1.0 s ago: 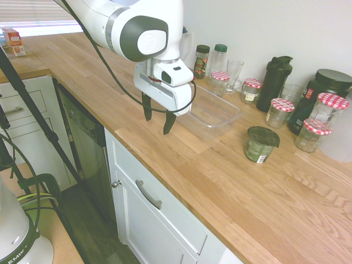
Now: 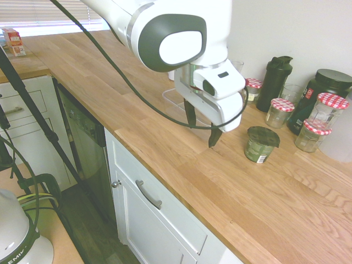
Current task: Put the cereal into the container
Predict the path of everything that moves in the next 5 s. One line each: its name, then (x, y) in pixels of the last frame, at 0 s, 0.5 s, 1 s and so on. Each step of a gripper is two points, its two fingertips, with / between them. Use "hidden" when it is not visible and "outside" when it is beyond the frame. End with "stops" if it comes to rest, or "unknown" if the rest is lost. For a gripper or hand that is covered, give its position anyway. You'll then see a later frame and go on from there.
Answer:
green cereal cup: (261, 144) (261, 144) (261, 144) (261, 144) (262, 144) (265, 143) (269, 138) (273, 127) (244, 91) (213, 76) (205, 89)
gripper: (210, 143)/(192, 126) (231, 162)/(213, 142) (242, 158)/(226, 139) (250, 159)/(236, 140) (261, 158)/(247, 140) (266, 157)/(253, 140) (269, 159)/(255, 141) (275, 149)/(263, 134) (249, 93)/(234, 82) (202, 81)/(191, 73) (197, 97)/(187, 90)

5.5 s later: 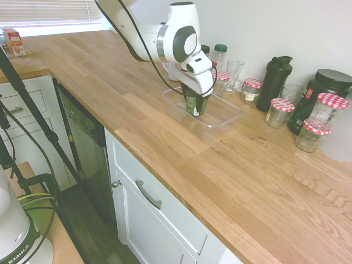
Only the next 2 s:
gripper: (198, 109)/(189, 101) (200, 112)/(190, 104) (201, 112)/(190, 104) (202, 114)/(189, 104) (195, 111)/(180, 101)

